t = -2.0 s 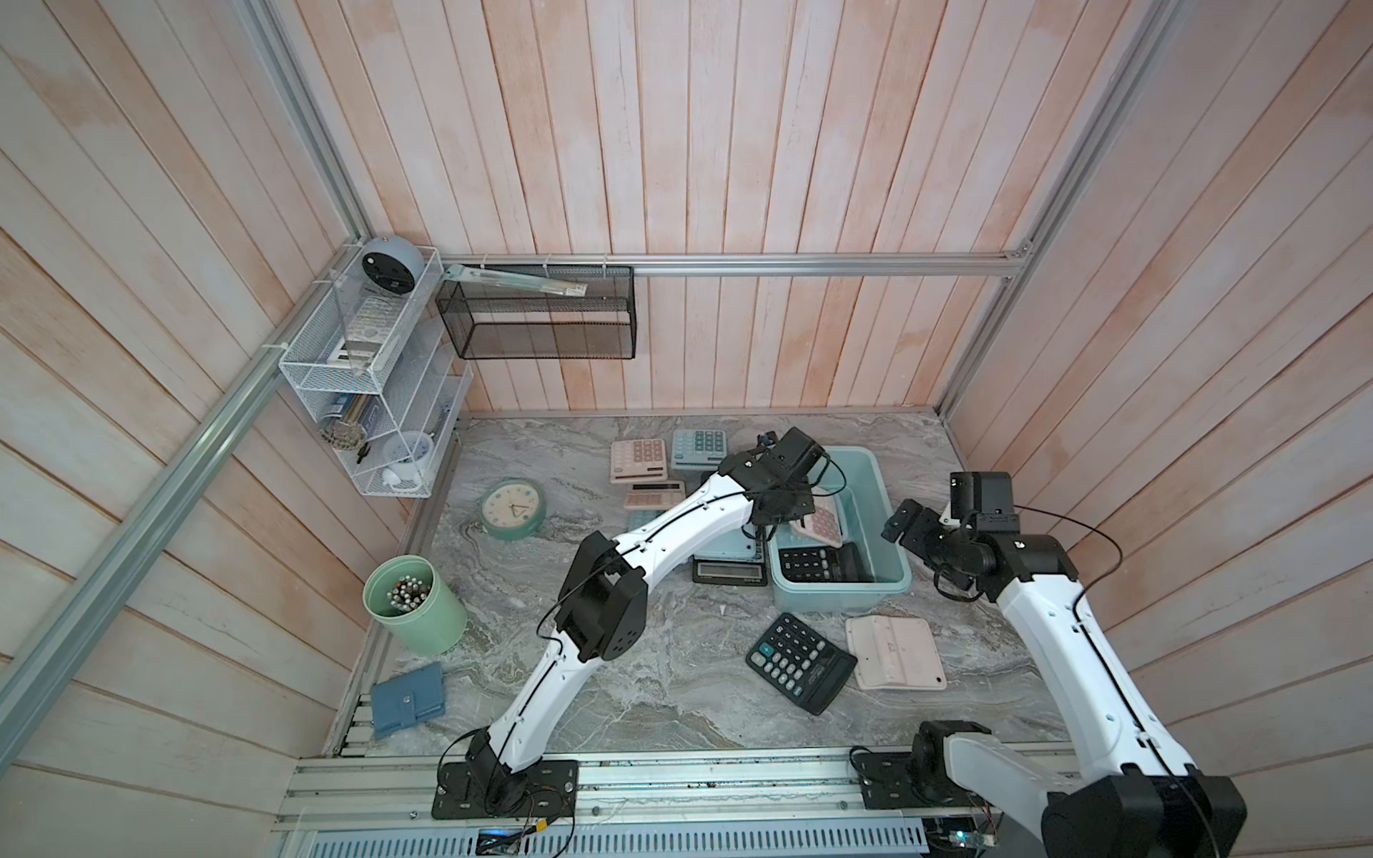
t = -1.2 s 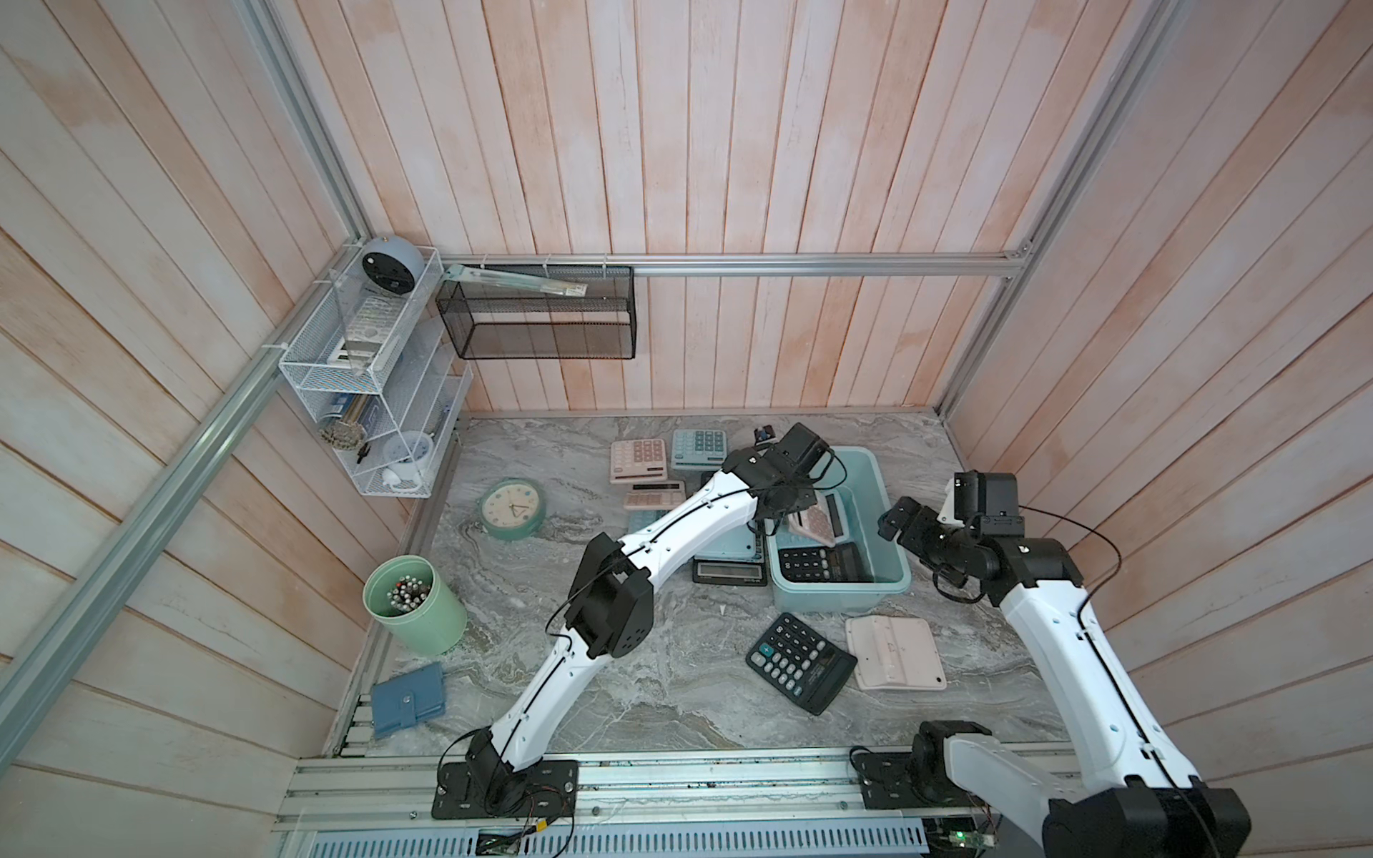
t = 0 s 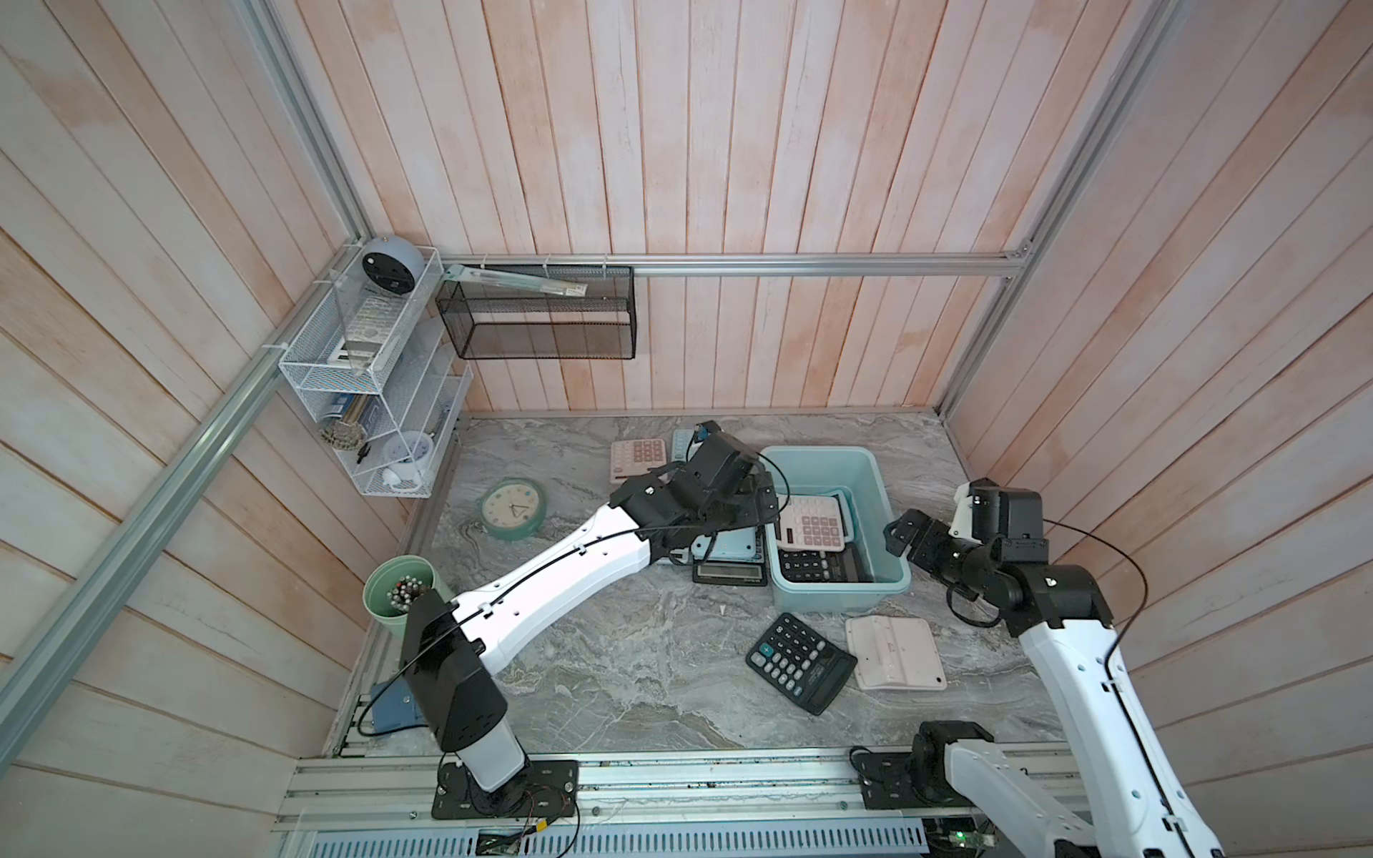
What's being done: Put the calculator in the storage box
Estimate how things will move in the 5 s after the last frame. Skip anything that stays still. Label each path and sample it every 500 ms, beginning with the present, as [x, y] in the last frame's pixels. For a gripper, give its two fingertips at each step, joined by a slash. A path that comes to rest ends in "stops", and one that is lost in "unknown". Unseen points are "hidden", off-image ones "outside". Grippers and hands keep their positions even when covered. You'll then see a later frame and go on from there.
black calculator: [800, 663] [800, 663] [800, 663] [800, 663] [800, 663] [790, 663] [773, 664] [757, 665] [738, 667] [684, 667] [691, 665]
robot's left gripper: [716, 508]/[775, 496] [676, 573]/[730, 561] [661, 593]/[710, 575] [659, 594]/[707, 575] [658, 600]/[705, 580] [661, 606]/[706, 586] [660, 612]/[705, 591] [660, 612]/[705, 591] [642, 645]/[686, 620] [611, 640]/[653, 610] [649, 647]/[683, 615]
robot's right gripper: [888, 527]/[936, 556] [871, 578]/[916, 602] [810, 600]/[854, 616] [796, 572]/[840, 586] [805, 592]/[850, 603] [814, 641]/[862, 655] [788, 654]/[833, 660] [777, 657]/[824, 656] [745, 687]/[786, 675] [691, 690]/[729, 674] [707, 692]/[735, 678]

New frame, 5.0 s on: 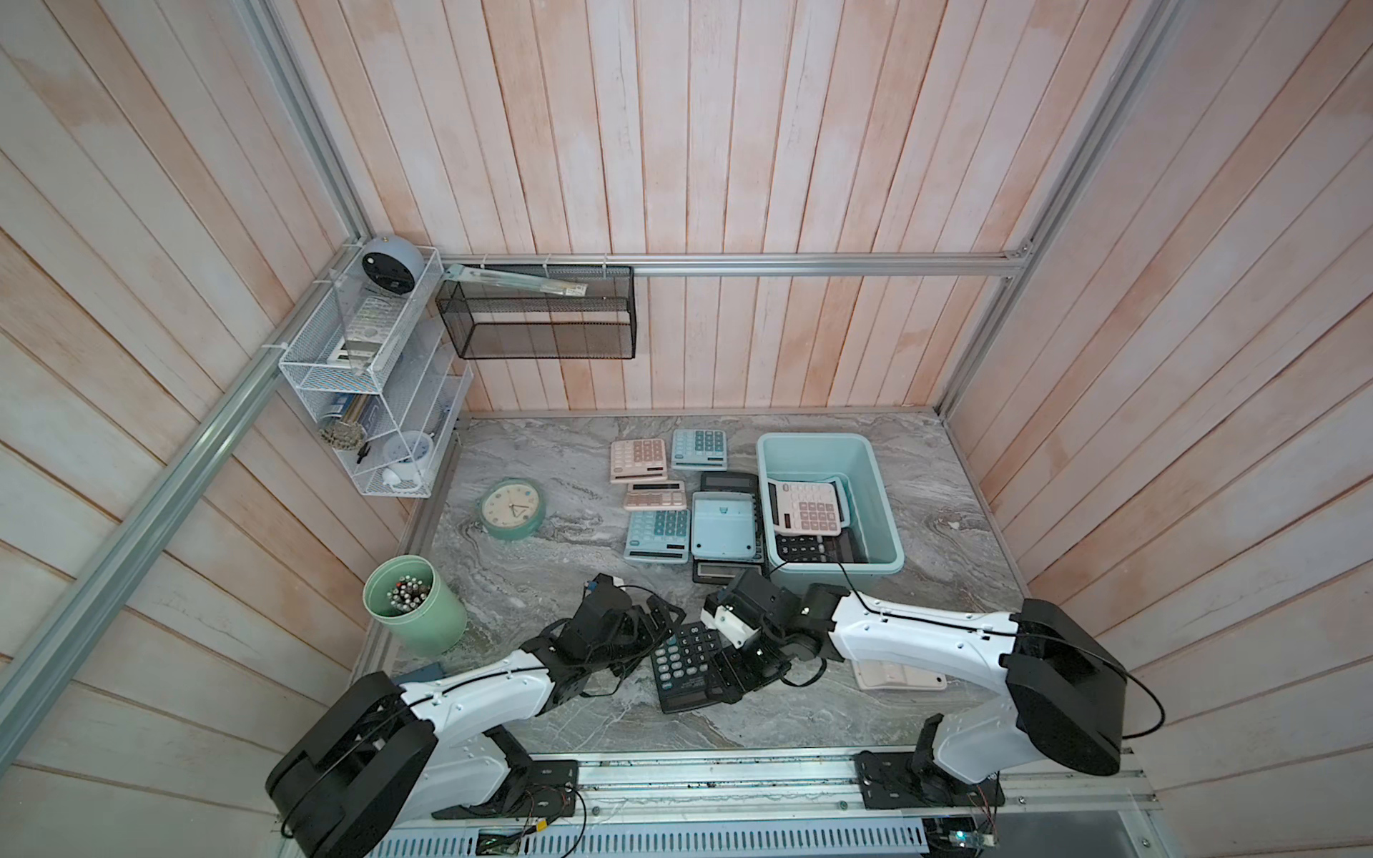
black calculator: [691, 665] [681, 653] [676, 648] [680, 647] [678, 642] [680, 633] [682, 622] [701, 613] [727, 588] [808, 520] [829, 526]
robot's left gripper: [649, 647]/[683, 615] [646, 602]/[678, 568] [606, 649]/[639, 612] [637, 676]/[655, 650] [652, 651]/[653, 650] [629, 620]/[629, 619] [644, 616]/[645, 615] [662, 608]/[663, 607] [637, 605]/[661, 575] [617, 610]/[648, 580] [620, 605]/[650, 574]
robot's right gripper: [707, 692]/[735, 678] [684, 699]/[709, 687] [699, 643]/[727, 635] [698, 625]/[726, 616] [700, 618]/[729, 609] [707, 596]/[738, 588] [722, 578]/[741, 576] [719, 591]/[726, 593] [735, 574]/[738, 575] [837, 498]/[842, 501] [850, 511]/[856, 514]

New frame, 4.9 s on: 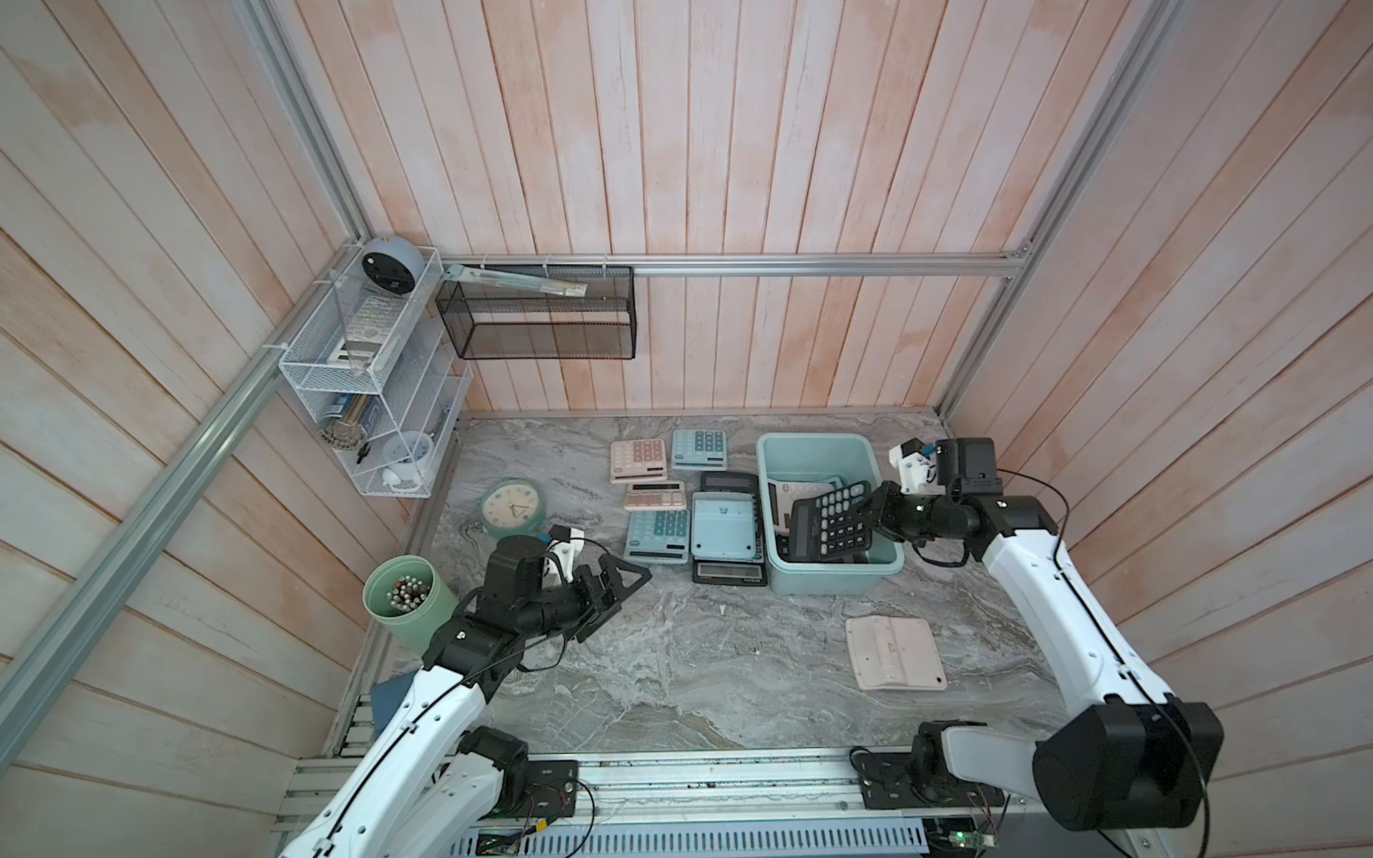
black calculator: [830, 523] [822, 536] [820, 543] [820, 556] stops
robot's left gripper: [619, 605]/[649, 575] [620, 603]/[650, 572] [620, 605]/[650, 574] [618, 604]/[649, 573] [603, 603]/[638, 571] [595, 596]/[632, 562] [604, 559]/[635, 520] [632, 529]/[639, 490] [647, 508]/[649, 490] [652, 511]/[653, 500] [644, 513]/[644, 512]
robot's right gripper: [851, 508]/[856, 511] [834, 524]/[840, 526] [824, 533]/[830, 536] [826, 550]/[842, 556] [829, 536]/[857, 543] [814, 547]/[842, 553] [816, 532]/[852, 537] [827, 527]/[875, 533] [830, 533]/[878, 538] stops

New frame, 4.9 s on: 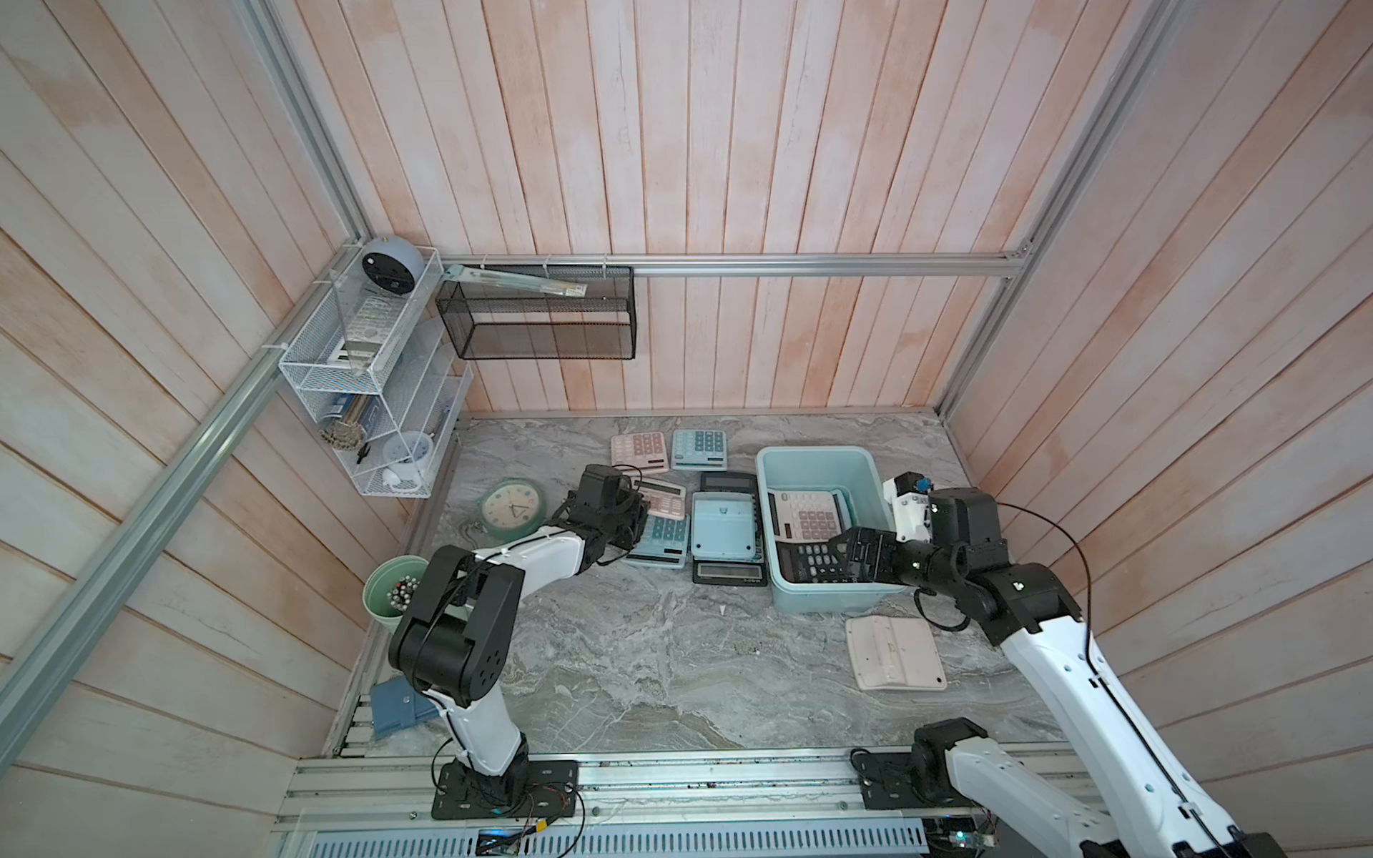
pink calculator: [654, 502] [642, 500] [667, 522] [702, 543] [731, 538] [761, 524] [789, 512] [805, 509] [822, 506] stops
robot's left gripper: [647, 508]/[648, 507] [625, 511]/[625, 510] [647, 532]/[647, 532] [678, 558]/[678, 557] [687, 564]/[687, 564] [685, 574]/[693, 562] [649, 573]/[684, 550] [629, 572]/[670, 550] stops
robot's right gripper: [830, 542]/[877, 547] [824, 544]/[869, 550] [801, 535]/[833, 542] [782, 522]/[793, 528] [757, 540]/[762, 541] [757, 545]/[759, 545] [846, 501]/[850, 502] [878, 489]/[884, 490] [863, 490]/[869, 492] [854, 488]/[860, 489] [855, 478]/[873, 482]

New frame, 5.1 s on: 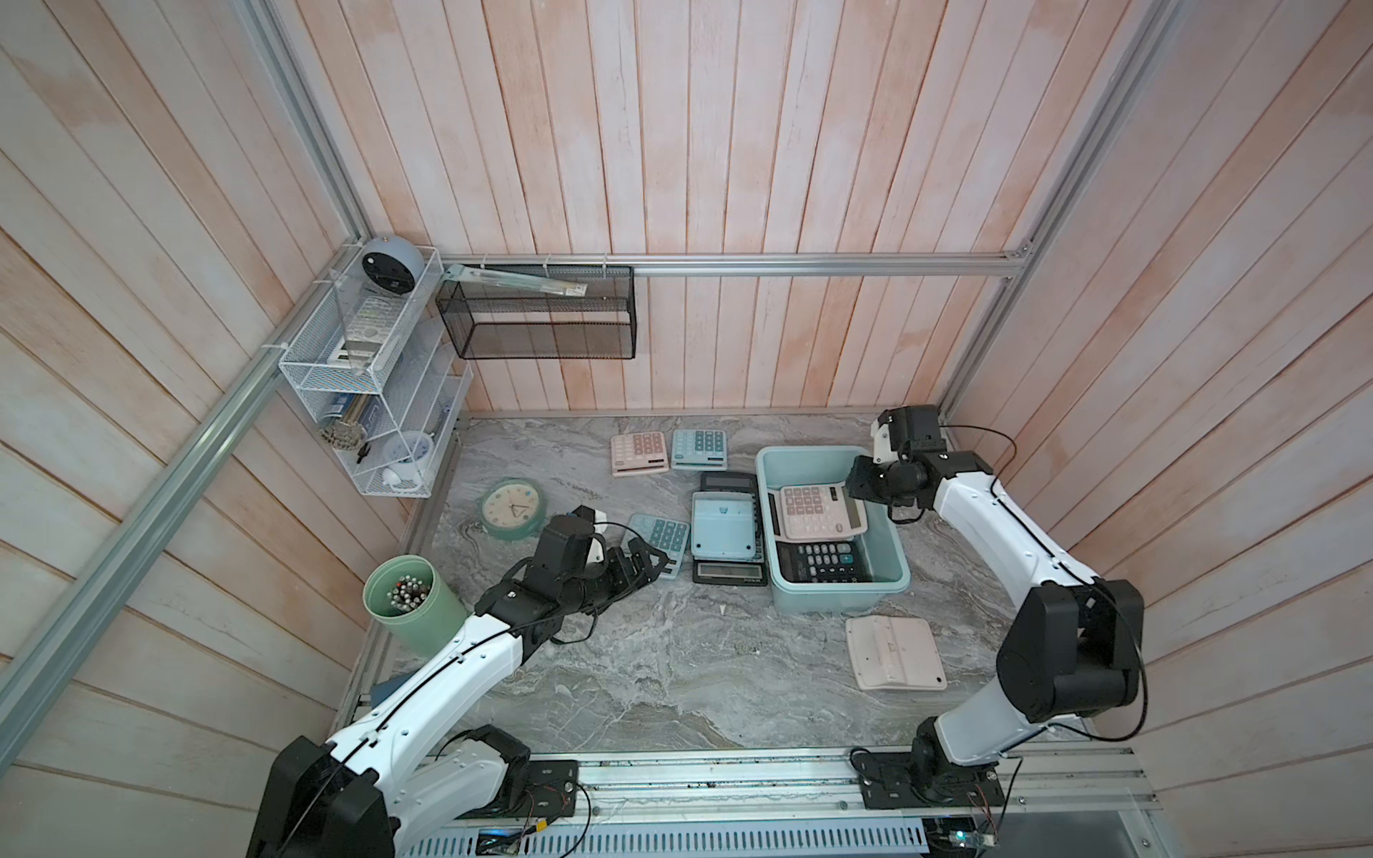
light blue calculator: [652, 545] [652, 545] [652, 545] [640, 532] [627, 520] [635, 501] [658, 478] [680, 455] [686, 443] [695, 453] [720, 487]
robot's left gripper: [627, 583]/[667, 559] [628, 605]/[663, 572] [607, 585]/[628, 558] [635, 571]/[637, 567] [614, 569]/[614, 569] [636, 519]/[636, 519] [675, 493]/[675, 493] [684, 492]/[684, 492] [690, 492]/[690, 492] [701, 502]/[694, 482] [659, 518]/[673, 481]
robot's right gripper: [848, 477]/[868, 481] [812, 505]/[840, 508] [812, 513]/[841, 516] [808, 516]/[836, 518] [773, 538]/[810, 540] [742, 519]/[769, 533] [722, 505]/[740, 521] [717, 498]/[725, 507] [705, 488]/[711, 492] [707, 488]/[709, 489] [804, 475]/[808, 478]

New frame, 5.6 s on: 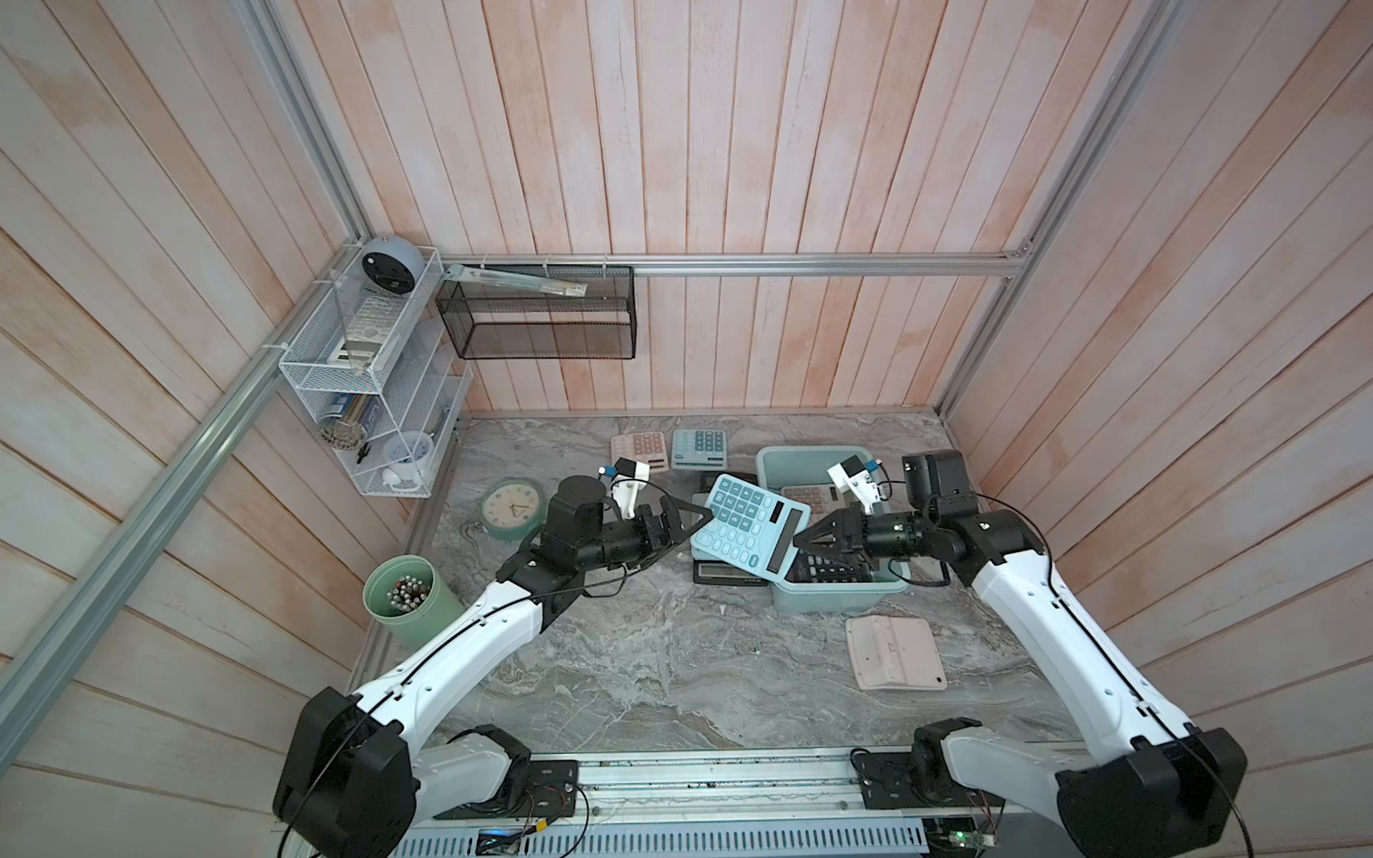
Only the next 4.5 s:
light blue calculator: [751, 528] [740, 534] [744, 521] [764, 513] [843, 521] [834, 544] [835, 555] stops
robot's left gripper: [683, 536]/[711, 515] [711, 534]/[714, 530] [719, 522]/[719, 521] [702, 535]/[718, 510] [669, 557]/[702, 531] [663, 556]/[699, 532] [659, 556]/[695, 532] [658, 556]/[694, 531] [652, 558]/[689, 534] [630, 564]/[672, 539]
robot's right gripper: [793, 542]/[795, 544] [784, 548]/[787, 550] [776, 531]/[780, 536] [798, 523]/[801, 524] [871, 524]/[877, 525] [861, 546]/[867, 546] [857, 550]/[864, 550] [878, 556]/[901, 554] [843, 567]/[872, 564] [827, 578]/[852, 577]

